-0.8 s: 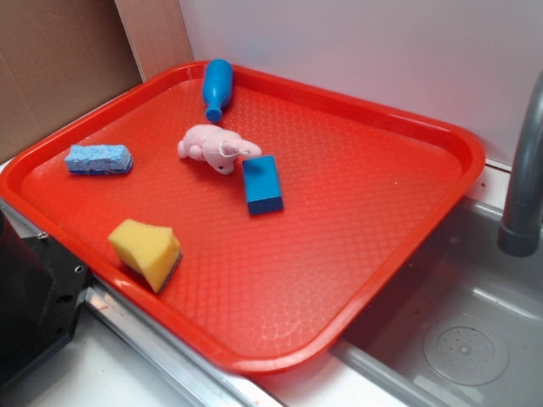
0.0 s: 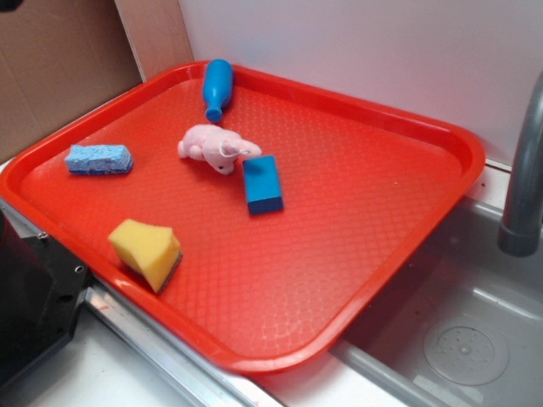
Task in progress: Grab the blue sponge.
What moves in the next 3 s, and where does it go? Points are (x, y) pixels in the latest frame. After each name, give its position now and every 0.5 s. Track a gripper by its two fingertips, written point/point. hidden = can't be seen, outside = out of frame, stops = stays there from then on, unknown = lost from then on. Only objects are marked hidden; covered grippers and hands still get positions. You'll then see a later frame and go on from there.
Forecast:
robot's right gripper: outside (28, 16)/(33, 53) (85, 69)/(82, 106) (118, 115)/(103, 150) (116, 149)/(95, 182) (112, 161)/(97, 184) (97, 142)/(97, 165)

